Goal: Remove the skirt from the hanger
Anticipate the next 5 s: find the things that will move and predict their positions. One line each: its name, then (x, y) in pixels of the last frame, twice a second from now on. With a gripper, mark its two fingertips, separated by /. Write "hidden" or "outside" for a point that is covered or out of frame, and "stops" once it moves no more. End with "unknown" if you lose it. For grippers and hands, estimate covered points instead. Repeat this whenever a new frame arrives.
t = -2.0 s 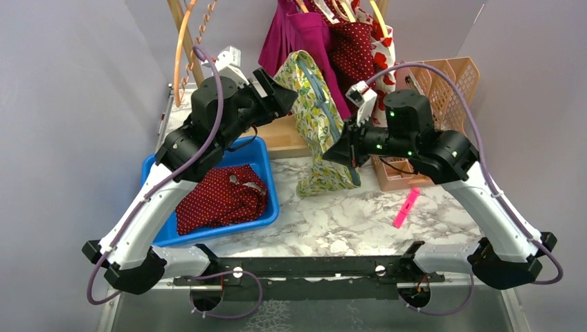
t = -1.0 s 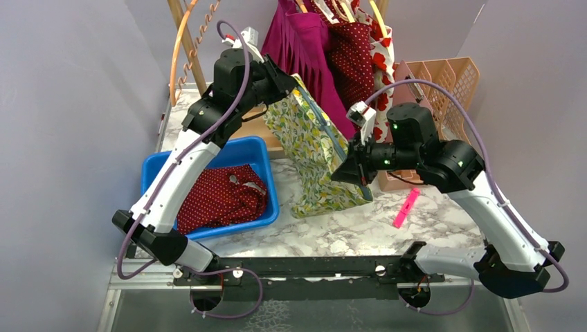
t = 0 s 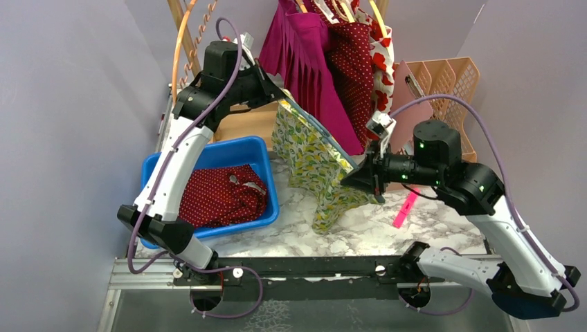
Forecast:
lemon-print skirt: (319, 163) (309, 139) (289, 119) (282, 101) (282, 102) (284, 109) (294, 131) (296, 144) (296, 153) (296, 163) (298, 165)
blue-grey plastic hanger: (330, 146) (332, 126) (296, 101) (294, 80) (292, 83) (297, 92) (323, 127) (328, 141) (327, 151) (326, 160) (332, 163)
robot's left gripper: (281, 92)/(281, 92) (269, 87)/(283, 81) (287, 124)/(297, 123) (286, 139)/(297, 138) (300, 135)/(306, 133) (295, 152)/(295, 152) (289, 152)/(289, 152) (290, 152)/(305, 151) (264, 113)/(287, 103) (276, 125)/(285, 122) (283, 130)/(289, 127)
robot's right gripper: (342, 181)/(343, 180) (330, 163)/(330, 162) (289, 132)/(290, 132) (286, 112)/(287, 112) (281, 112)/(281, 112) (276, 103)/(276, 103) (313, 146)/(313, 146) (302, 155)/(303, 155) (331, 185)/(331, 185) (338, 190)/(338, 190) (348, 191)/(348, 191)

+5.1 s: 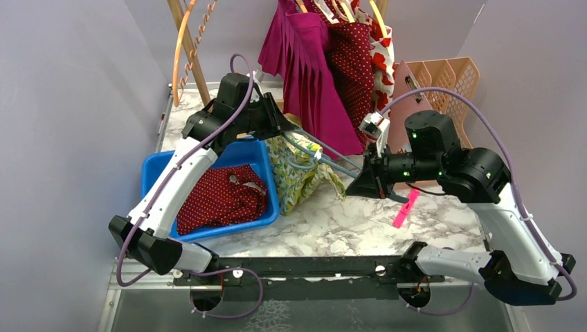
lemon-print skirt: (298, 165) (292, 165) (302, 169) (291, 137) (287, 128) (288, 139) (287, 148) (294, 149) (294, 145) (283, 135) (293, 151)
blue-grey plastic hanger: (333, 163) (325, 157) (343, 167) (318, 122) (307, 111) (320, 127) (332, 150) (344, 153) (341, 146) (317, 126) (321, 152)
robot's left gripper: (283, 129)/(290, 126) (262, 117)/(269, 114) (260, 104)/(261, 104) (245, 122)/(268, 117) (278, 121)/(293, 120) (281, 116)/(281, 116) (279, 119)/(279, 119) (277, 117)/(277, 117) (261, 135)/(282, 134) (283, 131)/(301, 134) (238, 120)/(262, 118)
robot's right gripper: (348, 189)/(349, 188) (338, 181)/(339, 180) (350, 191)/(351, 190) (312, 138)/(313, 137) (299, 130)/(299, 130) (312, 138)/(312, 138) (327, 166)/(327, 166) (340, 171)/(341, 171) (327, 154)/(328, 154) (309, 144)/(309, 144) (342, 180)/(342, 179)

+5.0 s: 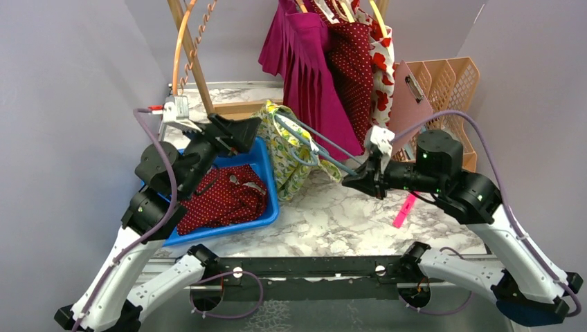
lemon-print skirt: (293, 151) (291, 169) (295, 169) (295, 167) (295, 166) (305, 173) (327, 190) (311, 174) (295, 159) (299, 150) (298, 153)
blue-grey plastic hanger: (321, 152) (315, 163) (319, 164) (322, 162) (329, 161) (339, 164) (319, 127) (306, 114) (294, 102) (297, 94) (291, 94)
robot's left gripper: (238, 119)/(262, 117) (259, 108)/(289, 111) (267, 123)/(291, 129) (276, 118)/(278, 119) (263, 115)/(263, 115) (254, 111)/(254, 111) (263, 115)/(274, 113) (268, 115)/(287, 113) (283, 105)/(296, 103) (293, 104)/(299, 101) (308, 100)/(310, 98)
robot's right gripper: (342, 180)/(343, 179) (345, 182)/(345, 181) (350, 184)/(350, 183) (352, 185)/(352, 184) (356, 187)/(356, 186) (360, 198)/(360, 198) (319, 155)/(320, 154) (303, 136)/(303, 136) (297, 132)/(297, 131) (295, 123)/(296, 122) (288, 122)/(288, 122)

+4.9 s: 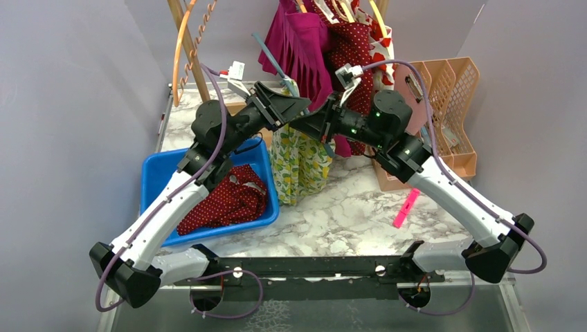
lemon-print skirt: (299, 151) (296, 156) (297, 162) (299, 167) (300, 168) (297, 165) (292, 160) (287, 158) (280, 154) (274, 153) (274, 159)
blue-grey plastic hanger: (293, 94) (284, 95) (285, 110) (287, 120) (289, 123) (285, 122) (277, 119) (270, 117) (265, 112) stops
robot's left gripper: (305, 102)/(309, 99) (304, 108)/(304, 108) (297, 131)/(297, 131) (298, 145)/(298, 145) (300, 143)/(300, 143) (300, 140)/(300, 140) (287, 134)/(287, 134) (284, 135)/(284, 135) (280, 133)/(281, 133) (276, 139)/(276, 139) (279, 150)/(279, 150)
robot's right gripper: (291, 122)/(292, 121) (290, 141)/(302, 131) (312, 142)/(323, 126) (302, 136)/(304, 125) (295, 131)/(295, 123) (289, 119)/(289, 119) (289, 121)/(289, 121) (289, 130)/(289, 130) (290, 121)/(290, 121) (282, 104)/(282, 104) (279, 106)/(279, 106)

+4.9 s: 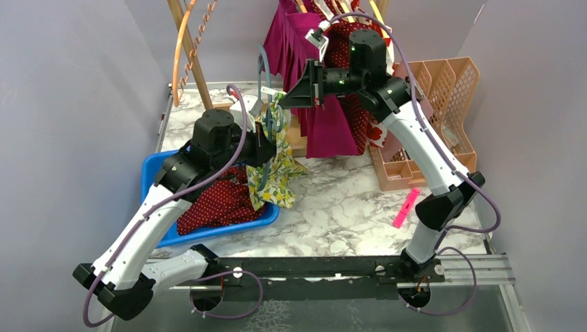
lemon-print skirt: (273, 158) (276, 161) (279, 167) (271, 185) stops
blue-grey plastic hanger: (267, 116) (263, 112) (257, 107) (260, 99) (265, 101) (279, 104) (280, 98) (263, 53) (255, 26) (254, 20) (249, 19)
robot's left gripper: (278, 149)/(278, 149) (279, 145)/(280, 145) (281, 134)/(281, 134) (285, 115)/(285, 114) (289, 112)/(289, 112) (299, 113)/(299, 112) (299, 112)/(300, 111) (239, 118)/(258, 109) (231, 128)/(256, 123) (231, 130)/(257, 127) (231, 130)/(259, 128)
robot's right gripper: (278, 105)/(278, 105) (273, 110)/(273, 110) (267, 122)/(268, 122) (295, 115)/(307, 110) (292, 144)/(295, 136) (289, 154)/(290, 150) (290, 150)/(290, 150) (256, 86)/(256, 86) (241, 54)/(242, 54) (235, 54)/(235, 54) (245, 62)/(260, 66)

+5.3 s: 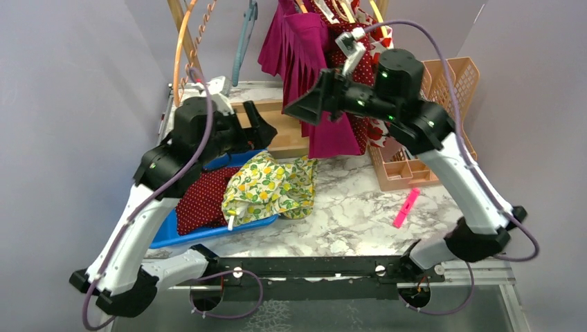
lemon-print skirt: (269, 188) (269, 189) (270, 190) (275, 193) (277, 194) (253, 172) (221, 165) (182, 194) (215, 191) (220, 193) (223, 194)
blue-grey plastic hanger: (246, 18) (259, 21) (253, 21) (257, 22) (258, 20) (256, 18) (261, 18) (258, 19) (256, 22) stops
robot's left gripper: (250, 134)/(276, 130) (288, 169)/(315, 177) (284, 187)/(304, 207) (280, 197)/(280, 197) (289, 154)/(289, 154) (222, 111)/(222, 111) (156, 102)/(156, 102) (169, 117)/(169, 117) (203, 116)/(203, 116) (203, 159)/(203, 159) (212, 185)/(212, 185)
robot's right gripper: (286, 108)/(302, 101) (345, 131)/(362, 111) (350, 132)/(369, 115) (358, 134)/(379, 120) (359, 131)/(380, 117) (343, 126)/(365, 113) (337, 123)/(358, 111) (330, 123)/(352, 110) (335, 123)/(355, 110) (335, 126)/(356, 114) (333, 133)/(354, 121)

